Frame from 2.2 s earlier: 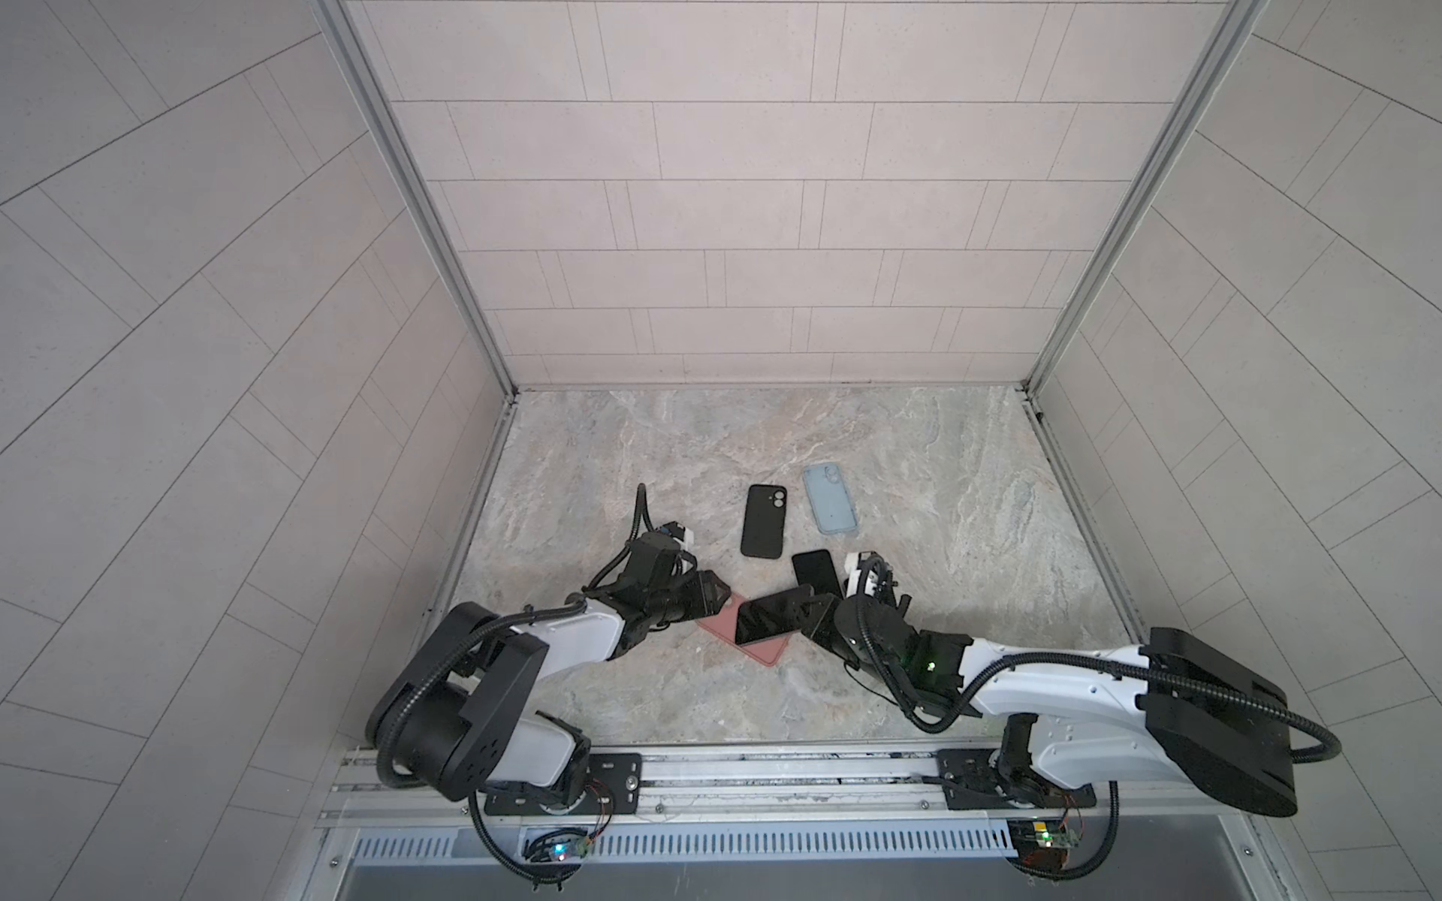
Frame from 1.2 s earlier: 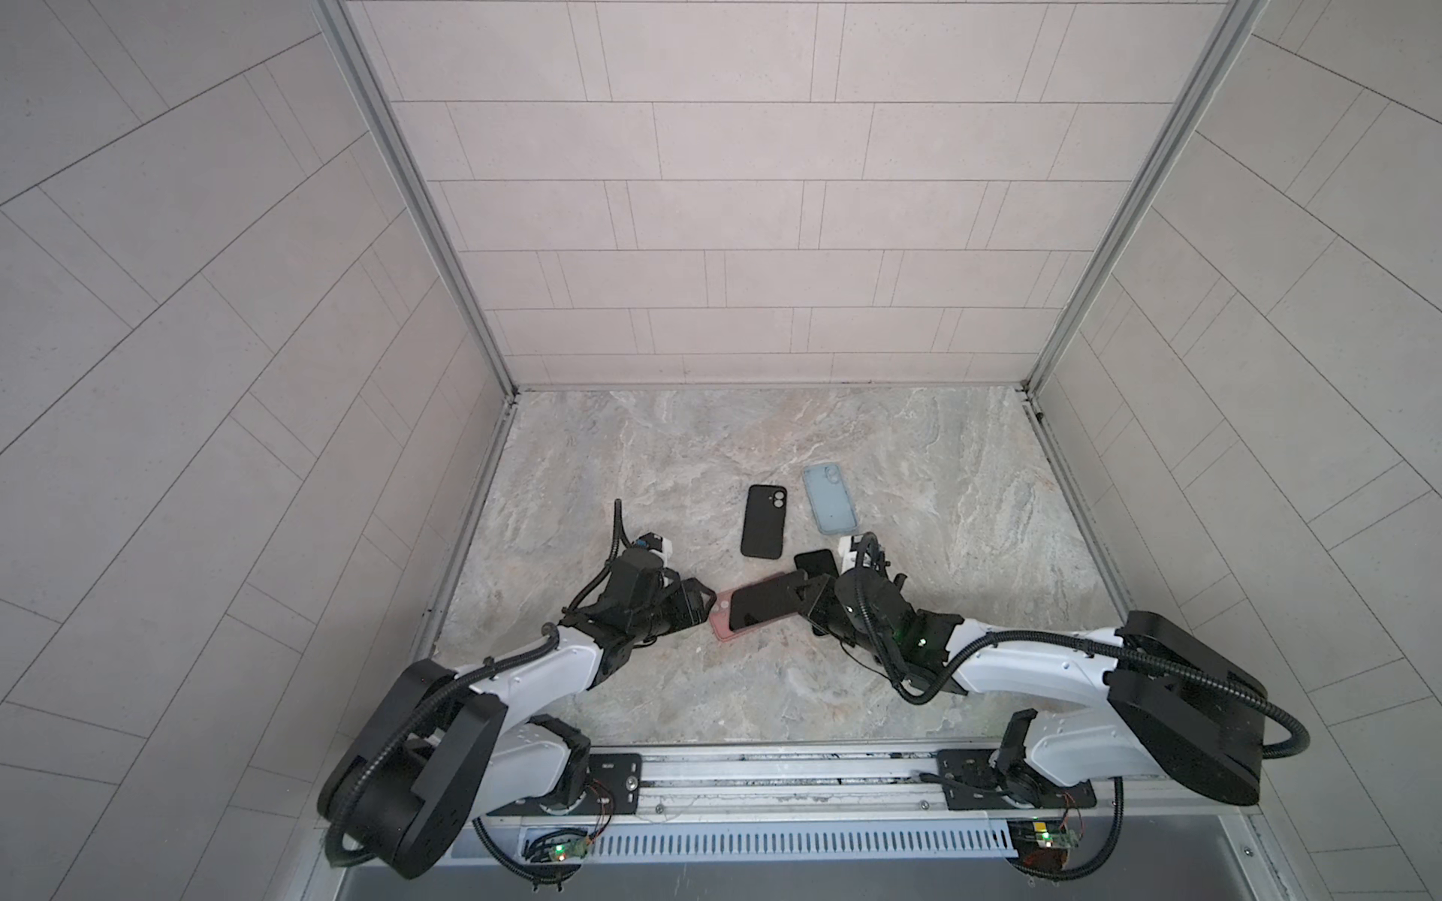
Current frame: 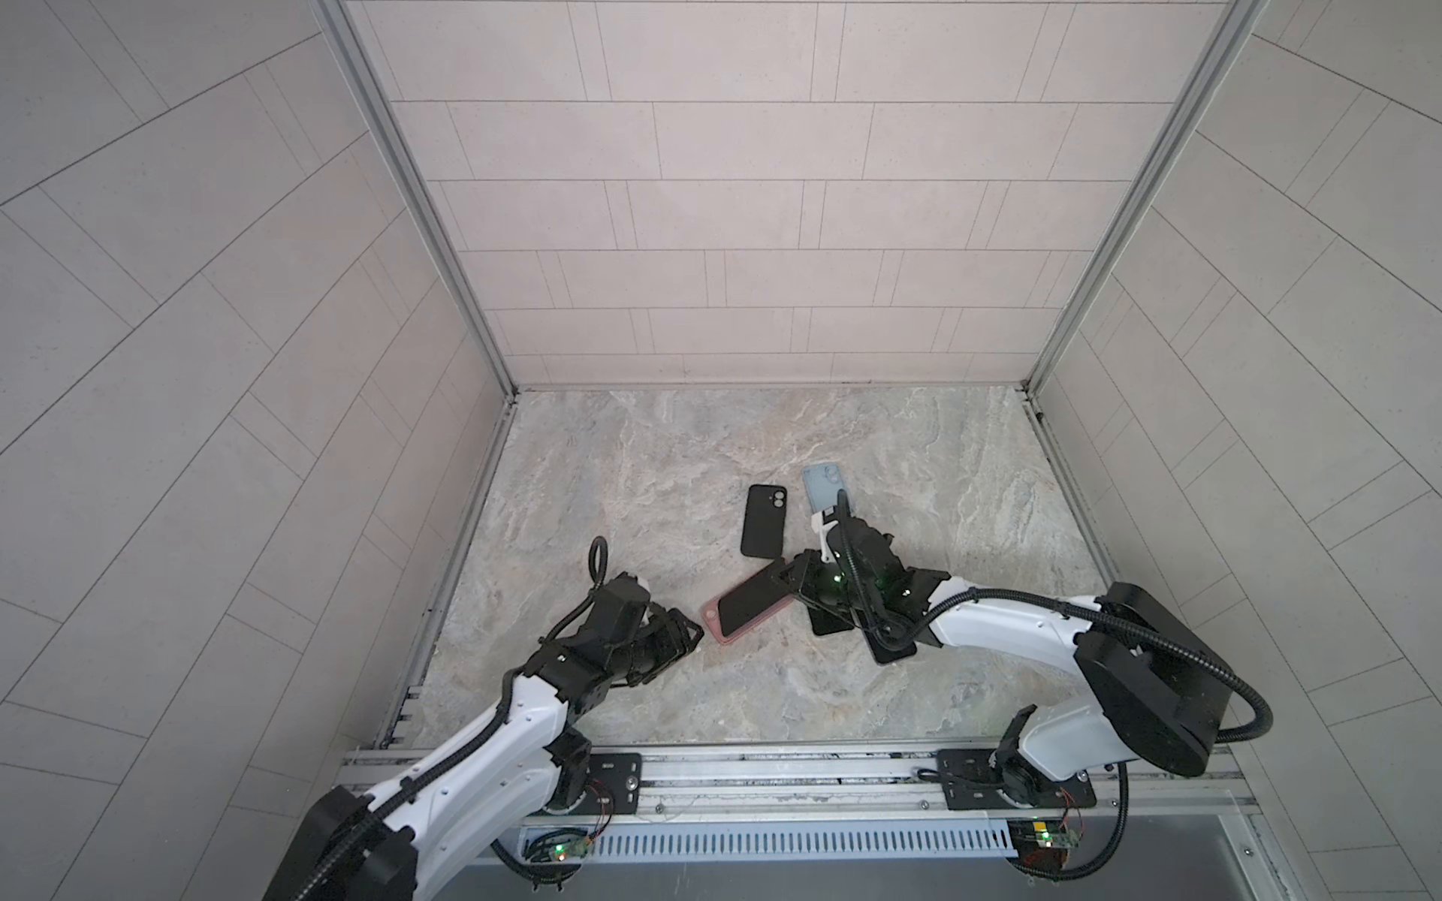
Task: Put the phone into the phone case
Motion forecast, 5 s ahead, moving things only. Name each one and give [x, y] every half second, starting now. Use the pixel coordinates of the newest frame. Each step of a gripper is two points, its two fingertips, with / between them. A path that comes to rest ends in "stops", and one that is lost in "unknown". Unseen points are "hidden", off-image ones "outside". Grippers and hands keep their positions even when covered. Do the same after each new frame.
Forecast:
left gripper: [701, 628]/[689, 649] [707, 613]/[696, 635] [710, 608]/[699, 631] [712, 604]/[701, 626] [726, 585]/[713, 609] [735, 576]/[720, 600] [734, 582]/[718, 605] [729, 589]/[715, 612] [725, 585]/[717, 605] [723, 589]/[717, 607] [719, 601]/[714, 619]
right gripper: [782, 574]/[789, 590] [759, 570]/[766, 588] [753, 556]/[762, 574] [750, 559]/[759, 577] [770, 568]/[778, 586] [784, 579]/[790, 597] [791, 593]/[796, 611] [793, 604]/[795, 622] stops

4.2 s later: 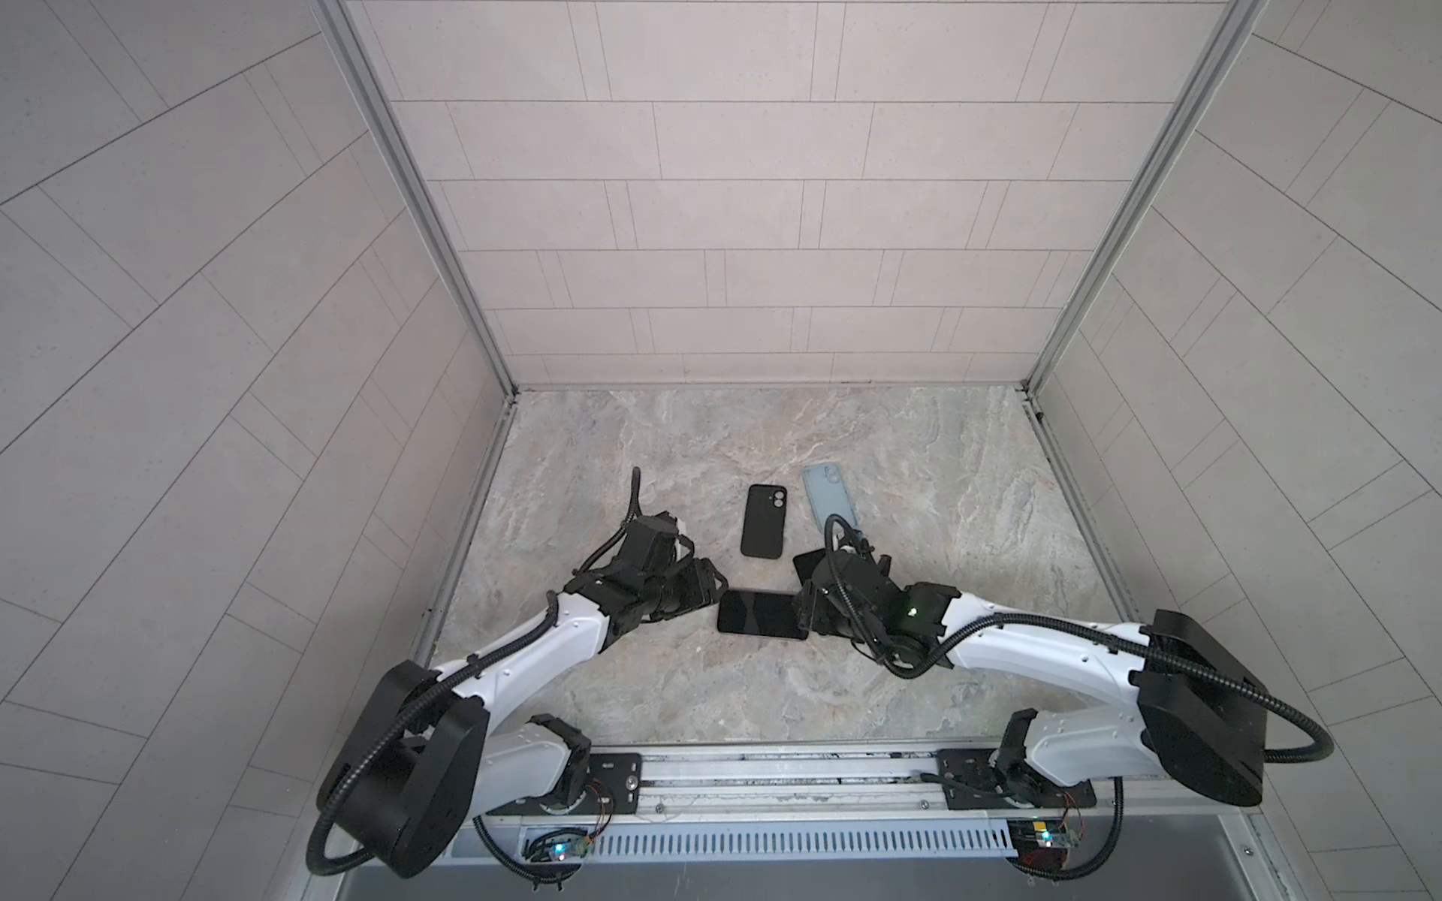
left gripper: [725, 581]/[719, 599] [721, 594]/[716, 612] [719, 600]/[715, 618] [720, 596]/[716, 614] [721, 592]/[717, 610] [706, 594]/[702, 614] stops
right gripper: [800, 599]/[802, 622] [798, 599]/[802, 622] [797, 600]/[801, 622] [795, 600]/[798, 622] [793, 601]/[795, 622] [774, 598]/[774, 620] stops

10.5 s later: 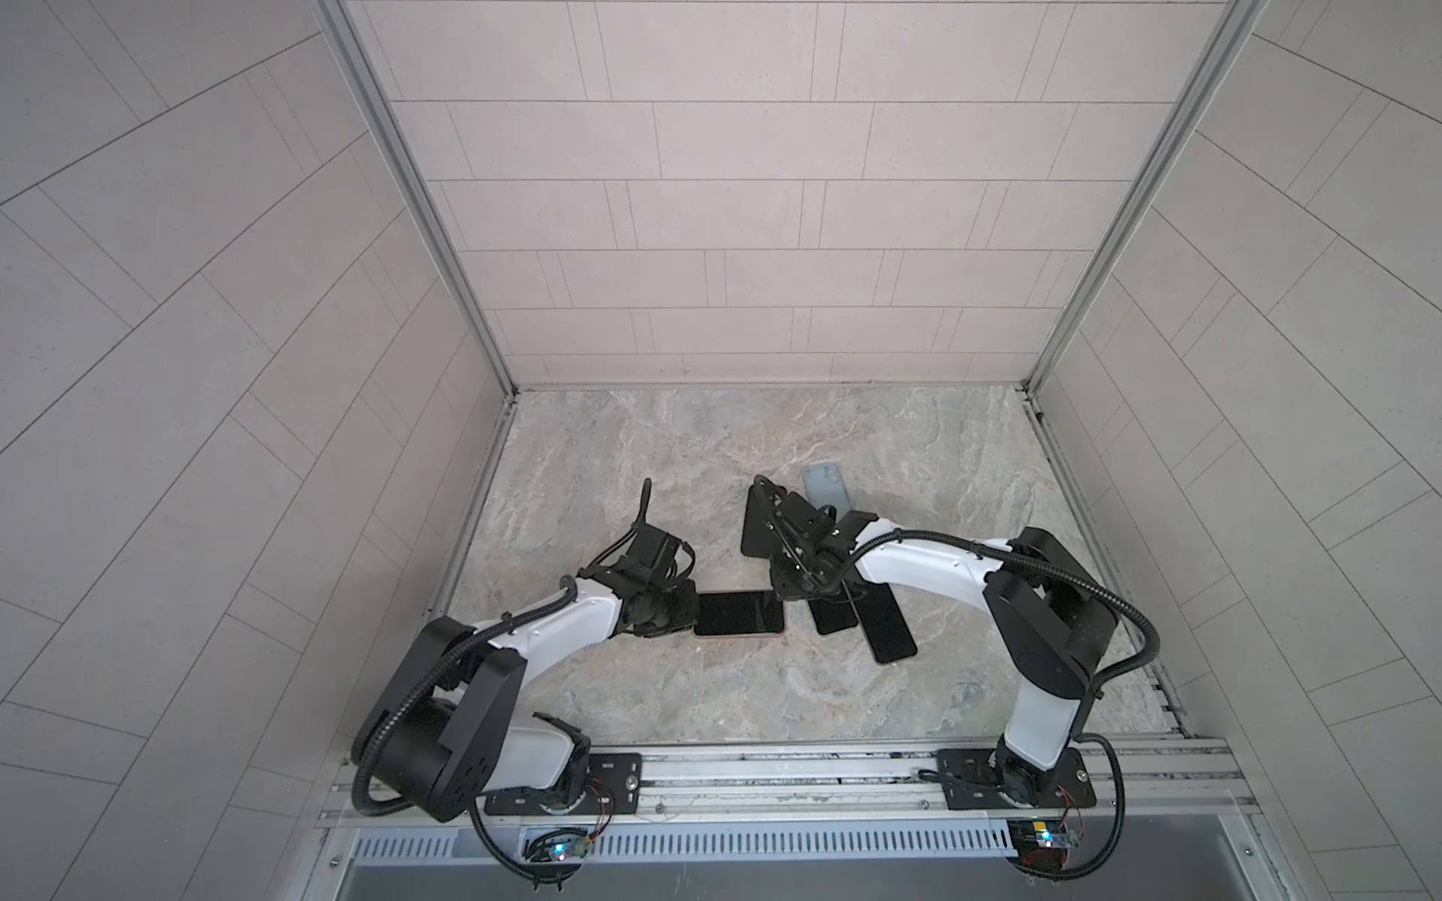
right gripper: [773, 581]/[780, 599] [773, 583]/[780, 601] [775, 583]/[781, 601] [771, 584]/[778, 602] [769, 586]/[776, 604] [766, 588]/[773, 606] [764, 590]/[771, 608] [744, 590]/[753, 606] [757, 594]/[766, 611] [771, 596]/[781, 614] [769, 606]/[782, 624]

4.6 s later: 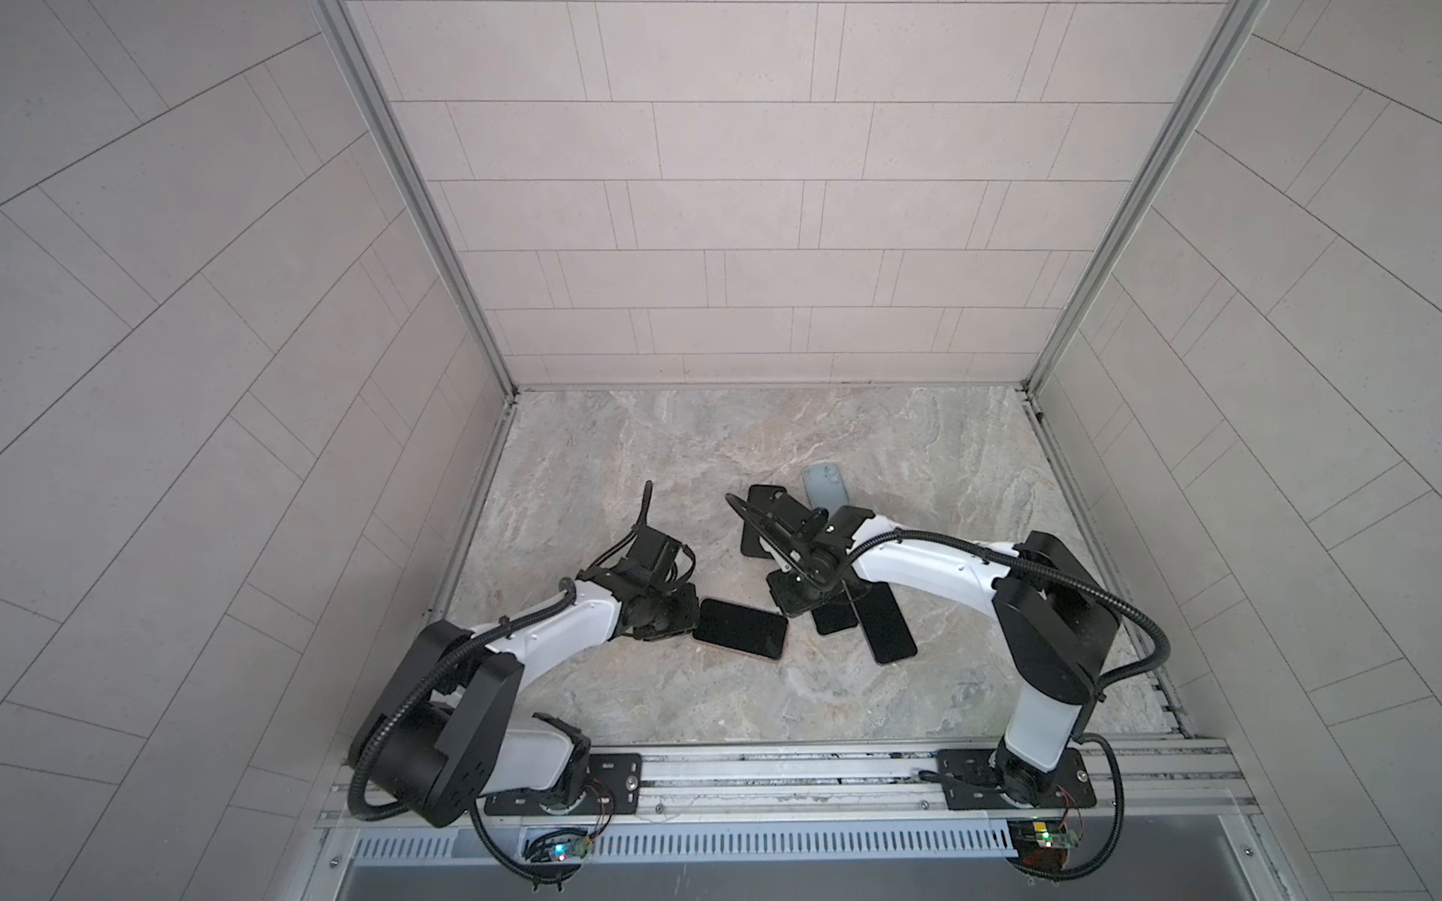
left gripper: [699, 606]/[694, 626] [699, 606]/[694, 626] [699, 606]/[694, 626] [699, 606]/[694, 626] [699, 606]/[694, 626] [691, 591]/[687, 610] [676, 585]/[671, 601] [660, 581]/[654, 595] stops
right gripper: [773, 597]/[784, 615] [768, 608]/[782, 626] [768, 610]/[782, 628] [766, 611]/[779, 629] [764, 614]/[778, 633] [769, 620]/[783, 638] [767, 627]/[782, 644] [761, 633]/[779, 649] [754, 634]/[773, 649] [745, 632]/[765, 646] [723, 624]/[746, 640]

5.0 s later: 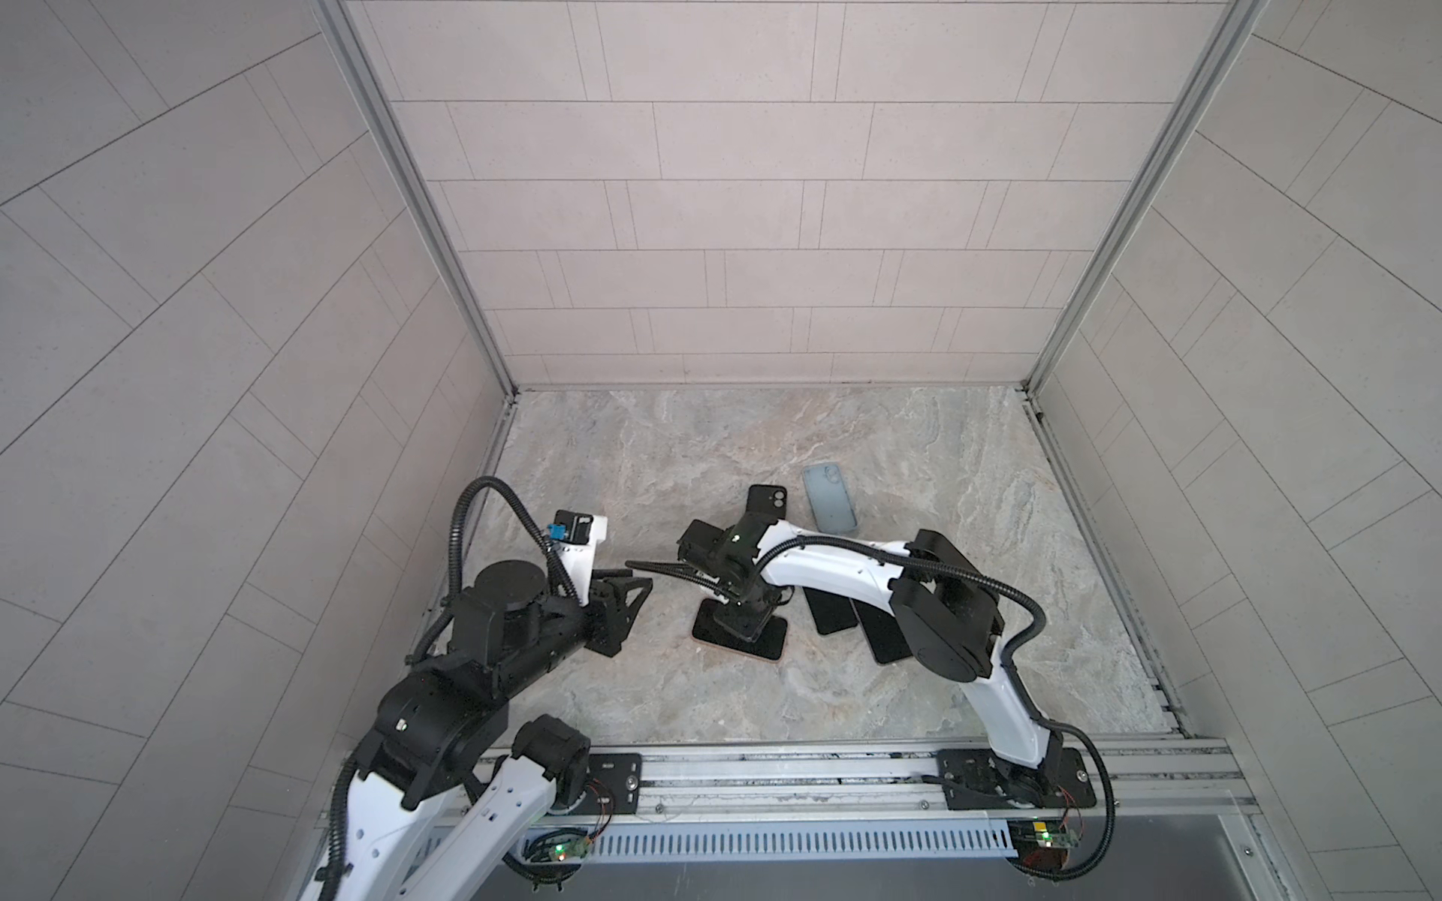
black smartphone: [739, 628] [739, 628] [739, 628] [739, 628] [739, 628] [739, 631] [710, 597] [676, 500] stops
pink phone case: [739, 628] [739, 628] [739, 628] [739, 628] [739, 628] [739, 631] [710, 597] [676, 500] stops
right gripper: [723, 624]/[746, 640] [685, 613]/[707, 628] [669, 617]/[692, 635] [712, 615]/[735, 628] [721, 635]/[743, 649] [735, 660]/[764, 676] [714, 624]/[739, 644] [651, 532]/[678, 529] [704, 515]/[721, 521] [756, 498]/[765, 512] [777, 505]/[784, 520]

